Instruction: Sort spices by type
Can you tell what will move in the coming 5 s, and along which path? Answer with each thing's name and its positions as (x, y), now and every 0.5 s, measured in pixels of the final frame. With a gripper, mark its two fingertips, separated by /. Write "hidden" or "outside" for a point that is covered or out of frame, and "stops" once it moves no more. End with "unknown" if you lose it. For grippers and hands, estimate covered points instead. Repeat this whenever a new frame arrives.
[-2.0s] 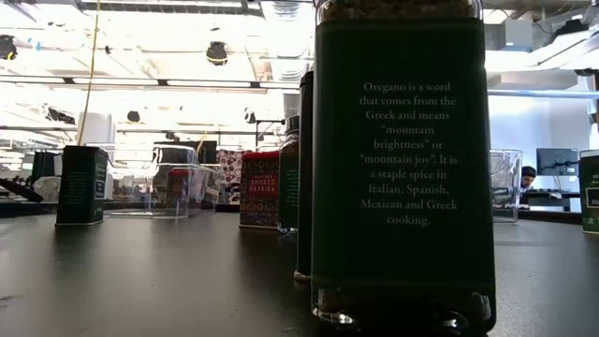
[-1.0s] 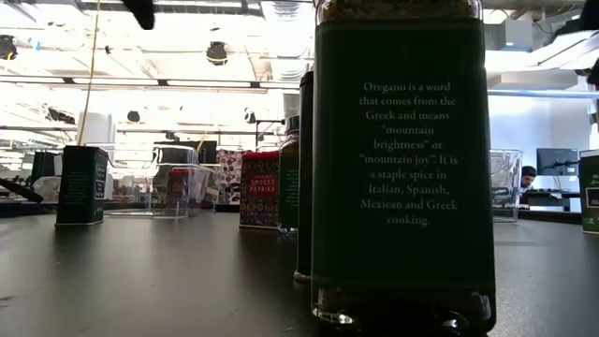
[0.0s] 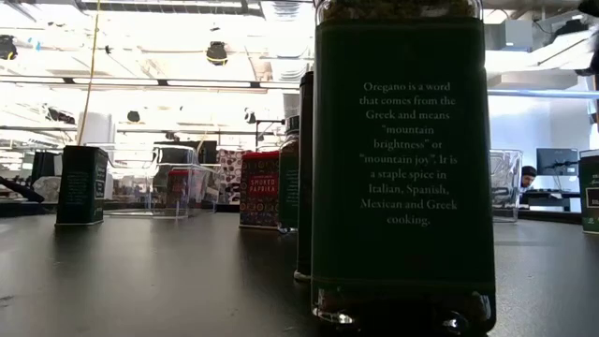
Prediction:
robot's left gripper: outside (156, 17)/outside (52, 55)/outside outside outside outside outside outside outside outside outside
robot's right gripper: outside outside outside outside outside/(568, 100) (529, 63)/(533, 110) (491, 70)/(513, 115) (481, 72)/(505, 115) (479, 76)/(503, 118) stops

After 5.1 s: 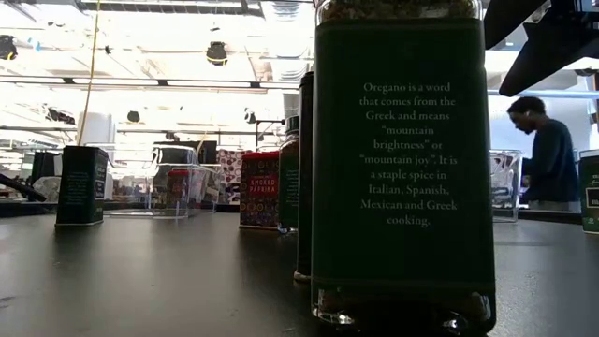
glass spice jar with green label: hidden hidden (164, 24) (298, 71) hidden hidden hidden hidden hidden hidden hidden
robot's left gripper: outside outside (189, 33)/(180, 11) (299, 81)/(307, 68) (338, 72)/(345, 61) (341, 68)/(346, 57) (339, 68)/(344, 58) (338, 70)/(346, 54) (339, 70)/(352, 51) (316, 60)/(330, 39) (335, 51)/(356, 21)
robot's right gripper: (476, 76)/(501, 118) (486, 71)/(506, 113) (515, 82)/(521, 106) (483, 52)/(479, 82) (409, 63)/(406, 86) (355, 69)/(353, 87) (344, 95)/(343, 106) (344, 93)/(344, 103) (346, 93)/(346, 103) (403, 83)/(403, 93) (403, 52)/(402, 70)

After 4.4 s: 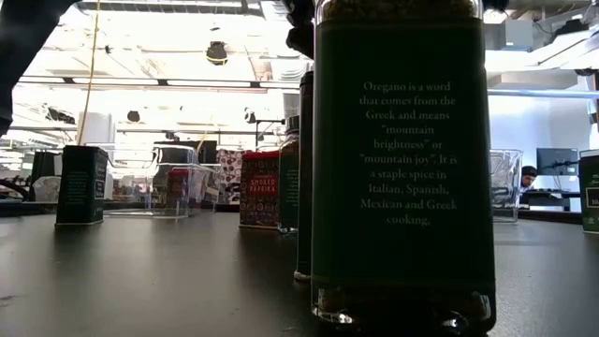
robot's left gripper: (324, 67)/(339, 46) (329, 51)/(348, 26) (349, 57)/(372, 20) (363, 47)/(385, 10) (368, 29)/outside (375, 22)/outside (377, 17)/outside (378, 8)/outside (382, 9)/outside (393, 3)/outside (392, 4)/outside
robot's right gripper: (390, 83)/(390, 93) (408, 62)/(407, 79) (384, 33)/(382, 53) (389, 25)/(387, 45) (382, 23)/(379, 43) (374, 13)/(369, 34) (371, 0)/(365, 22) outside/(365, 21) (371, 0)/(365, 23) (372, 5)/(366, 28) (372, 8)/(366, 34)

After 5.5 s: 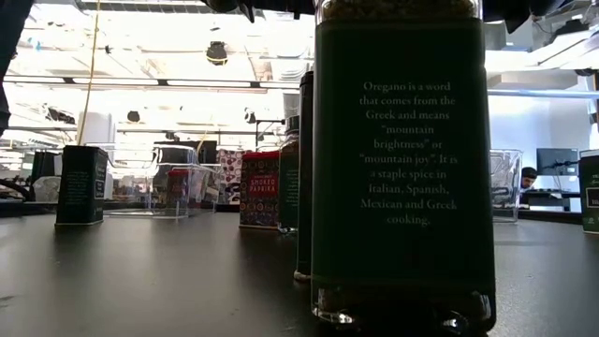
robot's left gripper: (392, 6)/outside (386, 22)/(395, 1) (373, 68)/(381, 55) (371, 71)/(379, 59) (371, 71)/(379, 59) (371, 70)/(379, 58) (369, 72)/(379, 59) (367, 77)/(379, 59) (362, 72)/(374, 55) (333, 57)/(341, 37) (317, 56)/(323, 36)
robot's right gripper: (373, 15)/(366, 45) (396, 43)/(390, 79) (401, 33)/(399, 65) (378, 16)/(364, 38) (371, 49)/(355, 69) (367, 50)/(355, 64) (367, 51)/(357, 63) (370, 52)/(359, 64) (407, 79)/(400, 89) (443, 127)/(439, 132) (433, 170)/(428, 171)

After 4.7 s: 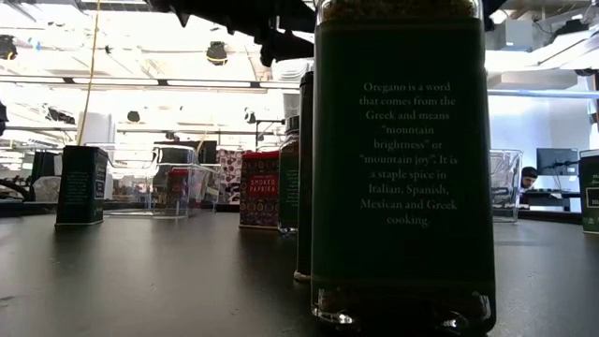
robot's left gripper: (323, 51)/(330, 31) (314, 58)/(320, 38) (313, 61)/(319, 43) (314, 58)/(320, 38) (314, 57)/(321, 37) (315, 57)/(321, 35) (315, 57)/(321, 35) (315, 56)/(321, 34) (316, 55)/(322, 31) stops
robot's right gripper: (440, 149)/(436, 152) (432, 176)/(428, 176) (432, 181)/(429, 181) (432, 192)/(430, 192) (431, 193)/(430, 193) (431, 193)/(430, 193) (433, 193)/(432, 193) (432, 193)/(431, 193) (431, 187)/(431, 187) (437, 161)/(445, 164) (435, 137)/(448, 142)

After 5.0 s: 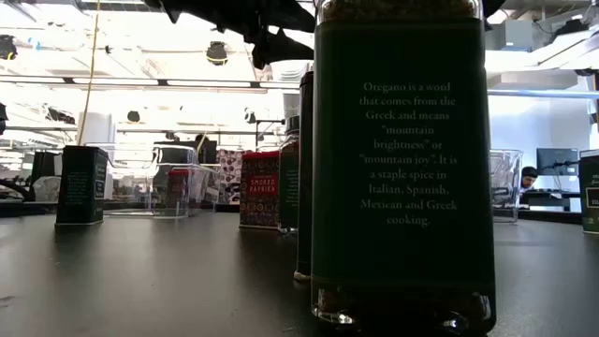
robot's left gripper: (317, 51)/(323, 27) (305, 37)/(308, 12) (292, 26)/(293, 1) (291, 26)/outside (291, 26)/outside (291, 26)/outside (292, 25)/outside (292, 25)/outside (290, 31)/(291, 4) (285, 44)/(289, 9) (283, 46)/(291, 6)
robot's right gripper: (435, 137)/(448, 142) (426, 133)/(437, 138) (427, 163)/(431, 165) (434, 184)/(434, 184) (441, 185)/(441, 185) (443, 185)/(444, 185) (449, 156)/(450, 156) (439, 113)/(440, 114) (454, 118)/(455, 118) (462, 110)/(463, 111) (462, 111)/(463, 112)

